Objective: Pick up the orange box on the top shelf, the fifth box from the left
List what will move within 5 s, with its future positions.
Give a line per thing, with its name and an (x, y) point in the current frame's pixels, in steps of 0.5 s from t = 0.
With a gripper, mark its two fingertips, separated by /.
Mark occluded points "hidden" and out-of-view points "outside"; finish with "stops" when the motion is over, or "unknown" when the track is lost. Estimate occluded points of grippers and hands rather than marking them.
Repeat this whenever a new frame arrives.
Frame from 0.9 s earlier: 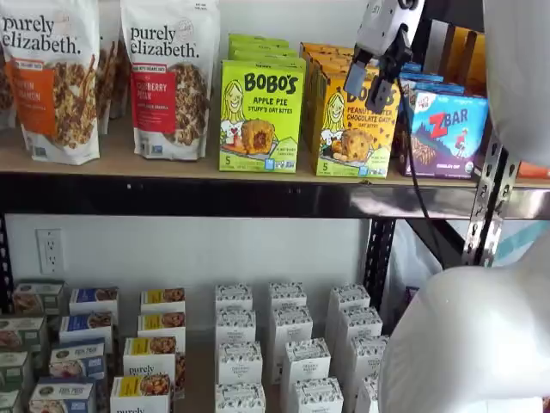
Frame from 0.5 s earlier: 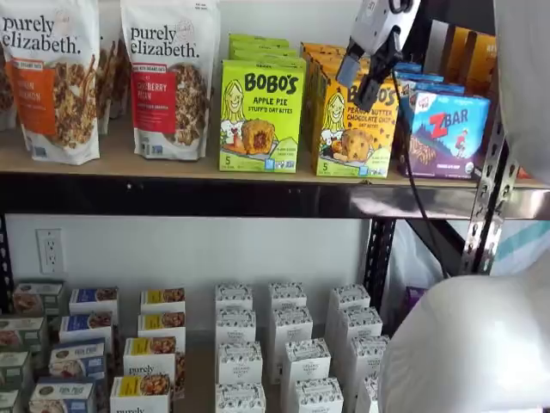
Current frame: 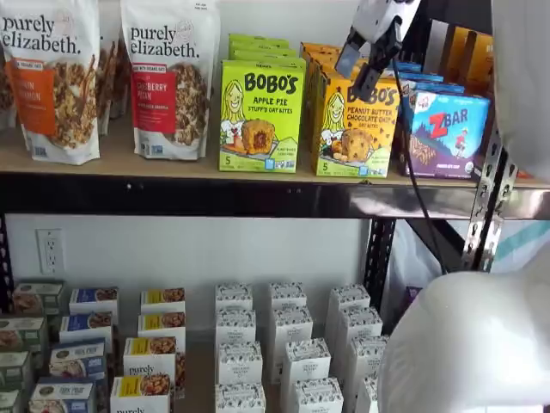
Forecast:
robot gripper: (342, 74)/(360, 98) (348, 60)/(363, 88) (355, 51)/(366, 79) (361, 53)/(374, 83) (362, 63)/(377, 88) (362, 72)/(377, 98) (362, 81)/(377, 108) (363, 90)/(376, 119) (363, 92)/(375, 119) (363, 95)/(374, 119) (364, 98)/(372, 119)

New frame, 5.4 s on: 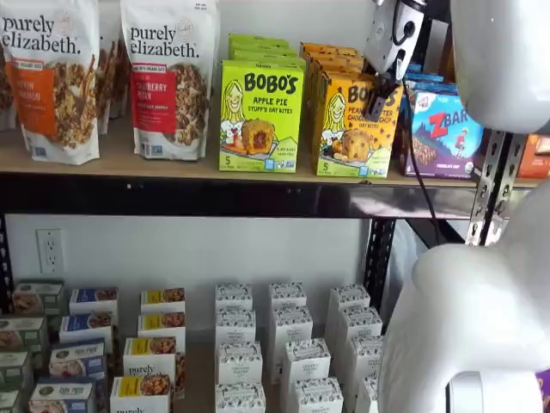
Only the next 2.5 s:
orange Bobo's peanut butter chocolate chip box: (356, 123) (355, 123) (355, 123) (357, 123) (366, 120) (366, 117)
robot gripper: (364, 101)/(371, 119) (364, 101)/(370, 118) (363, 101)/(368, 118) (366, 99)/(371, 115) (376, 94)/(381, 110) (377, 94)/(383, 110)

